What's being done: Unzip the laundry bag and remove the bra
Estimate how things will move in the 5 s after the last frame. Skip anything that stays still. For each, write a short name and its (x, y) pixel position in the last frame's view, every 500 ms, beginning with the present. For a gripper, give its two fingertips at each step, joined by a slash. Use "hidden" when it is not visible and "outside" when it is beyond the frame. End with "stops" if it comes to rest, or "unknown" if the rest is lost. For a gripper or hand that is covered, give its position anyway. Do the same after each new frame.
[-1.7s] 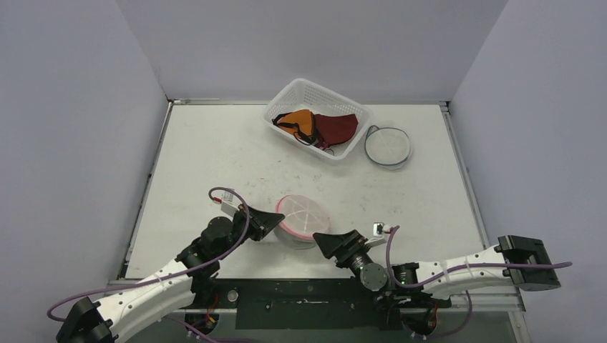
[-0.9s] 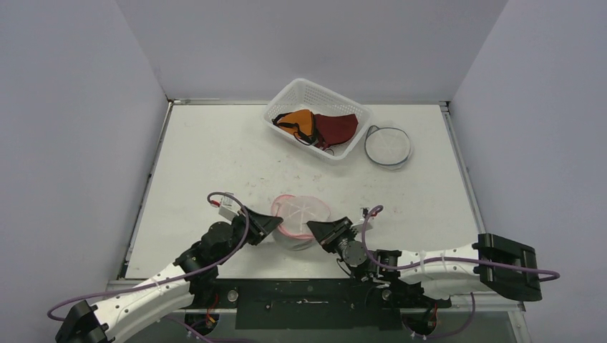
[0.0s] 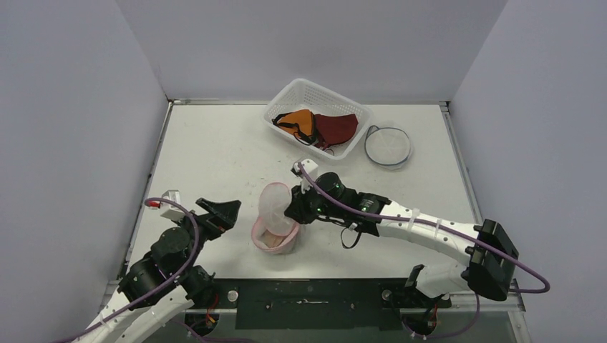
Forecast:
white mesh laundry bag with pink trim: (276, 219) (293, 220) (307, 222) (302, 223) (301, 223) (306, 221) stops
beige lace bra: (273, 237) (290, 234) (303, 232) (300, 232) hidden hidden hidden hidden hidden hidden (304, 228)
robot's left gripper: (220, 211)/(239, 201) (245, 228)/(266, 223) (263, 236)/(283, 234) (265, 231)/(275, 230) (271, 235)/(273, 235) (277, 234)/(278, 234) stops
robot's right gripper: (286, 212)/(289, 210) (314, 223)/(319, 220) (316, 231)/(335, 219) (300, 227)/(320, 214) (285, 229)/(306, 215) (284, 239)/(304, 222) (288, 234)/(306, 221) (288, 228)/(309, 215) (296, 228)/(307, 220) (305, 220)/(308, 219) (339, 213)/(343, 212)

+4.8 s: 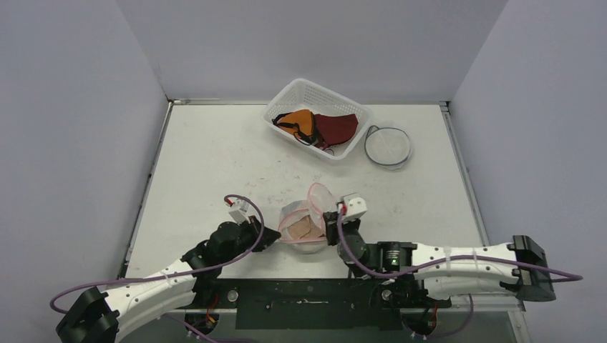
white mesh laundry bag with pink trim: (307, 221) (308, 222) (308, 222) (310, 225) (313, 230) (314, 233) (313, 233) (316, 231) (326, 230) stops
robot's left gripper: (279, 233)/(279, 233) (276, 228)/(277, 228) (275, 228)/(276, 228) (275, 228)/(276, 228) (275, 229)/(276, 229) (275, 229)/(276, 229) (276, 227)/(277, 227) (277, 224)/(278, 224) (278, 229)/(278, 229) (268, 236)/(285, 235) (268, 217)/(291, 224)
robot's right gripper: (324, 213)/(327, 212) (353, 212)/(367, 214) (311, 190)/(341, 189) (293, 190)/(320, 181) (302, 202)/(323, 191) (317, 201)/(320, 199) (318, 181)/(337, 178) (304, 242)/(320, 236) (321, 242)/(338, 239) (322, 243)/(343, 239) (326, 244)/(346, 238)

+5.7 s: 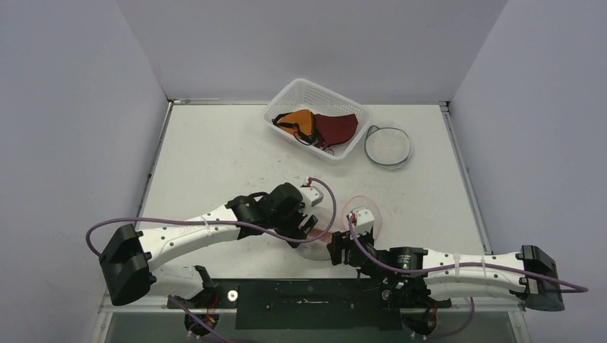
white mesh laundry bag with pink trim: (333, 229) (334, 229) (333, 229) (330, 230) (323, 227) (296, 211) (292, 200) (309, 210) (320, 217) stops
beige lace bra: (315, 235) (319, 234) (320, 234) (317, 233) (314, 229) (300, 208) (298, 205) (302, 213) (304, 219) stops
robot's left gripper: (289, 223)/(304, 239) (289, 214)/(307, 234) (291, 211)/(310, 234) (289, 212)/(305, 227) (300, 220)/(301, 221) (286, 172)/(287, 172) (279, 203)/(280, 204) (282, 212)/(284, 213) (288, 216)/(289, 216) (284, 221)/(286, 221) (280, 219)/(282, 220)
robot's right gripper: (329, 245)/(349, 238) (328, 244)/(348, 237) (328, 244)/(349, 237) (328, 245)/(349, 237) (329, 242)/(353, 234) (343, 212)/(367, 212) (345, 214)/(368, 216) (340, 211)/(365, 215) (354, 213)/(375, 223) (350, 215)/(367, 229) (352, 214)/(355, 217)

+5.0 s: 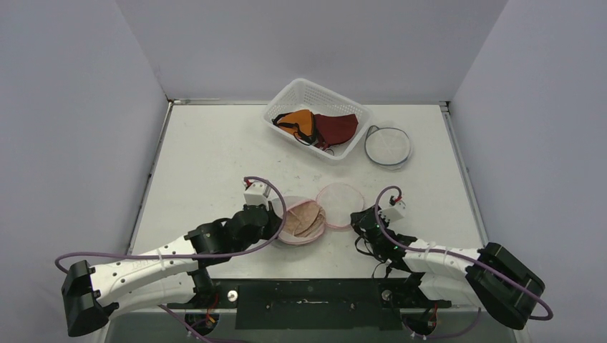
white mesh laundry bag with pink trim: (318, 214) (334, 211) (334, 221) (327, 221) (321, 221) (315, 223) (310, 226) (307, 227) (311, 223) (329, 233) (321, 236)
beige lace bra: (303, 220) (314, 222) (320, 225) (316, 224) (313, 223) (309, 224) (305, 229) (303, 231) (303, 228) (312, 227) (313, 227)
robot's left gripper: (280, 219)/(281, 220) (290, 219)/(292, 219) (294, 226)/(295, 226) (293, 227)/(294, 228) (290, 232)/(292, 232) (291, 232)/(292, 232) (289, 231)/(290, 231) (290, 215)/(291, 215) (281, 221)/(283, 222) (286, 224)/(287, 224) (285, 225)/(287, 225)
robot's right gripper: (353, 214)/(355, 216) (379, 204)/(382, 205) (380, 209)/(397, 219) (331, 208)/(352, 214) (320, 214)/(338, 218) (316, 213)/(328, 215) (314, 216)/(318, 215) (308, 225)/(311, 223) (316, 221)/(319, 219) (312, 231)/(333, 220) (324, 212)/(351, 210)

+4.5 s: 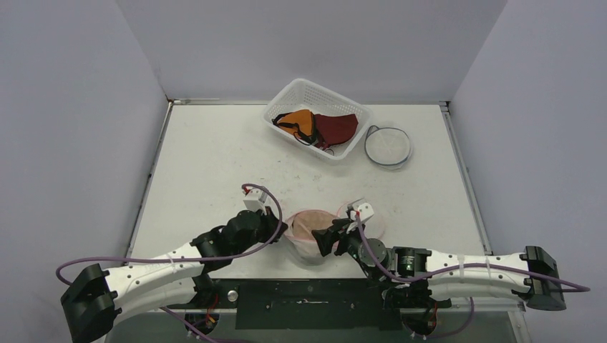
white mesh laundry bag with pink trim: (329, 233) (322, 236) (317, 236) (314, 235) (309, 234) (315, 226) (318, 227) (318, 235) (315, 234) (315, 227) (316, 224)
beige lace bra: (312, 227) (313, 227) (312, 228) (310, 230) (306, 234) (309, 226) (316, 222) (311, 230) (304, 228) (307, 218) (312, 211)
robot's right gripper: (313, 231)/(332, 220) (322, 213)/(349, 211) (317, 223)/(342, 221) (322, 223)/(330, 222) (315, 227)/(318, 225) (317, 220)/(319, 217) (332, 214)/(335, 213) (319, 225)/(331, 223) (315, 226)/(318, 225) (319, 210)/(321, 209) (324, 207)/(327, 206)

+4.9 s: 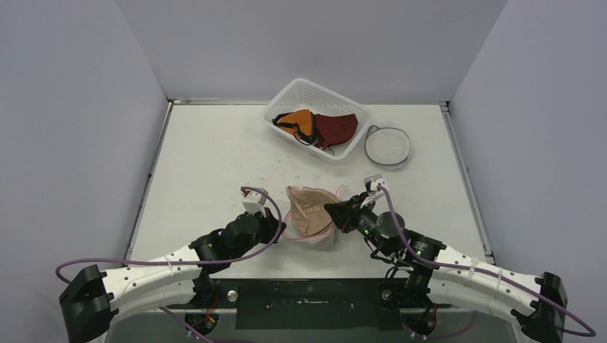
beige lace bra: (312, 211) (311, 208) (312, 206) (313, 204) (311, 203) (315, 202) (315, 199) (315, 196) (316, 197) (323, 204) (328, 214)
robot's left gripper: (284, 223)/(285, 223) (288, 225)/(289, 225) (288, 224)/(289, 224) (292, 223)/(293, 223) (291, 222)/(292, 222) (286, 221)/(288, 221) (288, 225)/(289, 226) (293, 223)/(294, 223) (297, 221)/(298, 221) (287, 224)/(288, 224) (277, 222)/(299, 225)
robot's right gripper: (326, 205)/(328, 204) (323, 207)/(327, 206) (326, 195)/(329, 194) (324, 196)/(327, 196) (324, 193)/(326, 194) (335, 204)/(337, 205) (333, 201)/(334, 201) (336, 184)/(337, 184) (317, 186)/(319, 186) (338, 195)/(339, 195) (342, 210)/(343, 211)

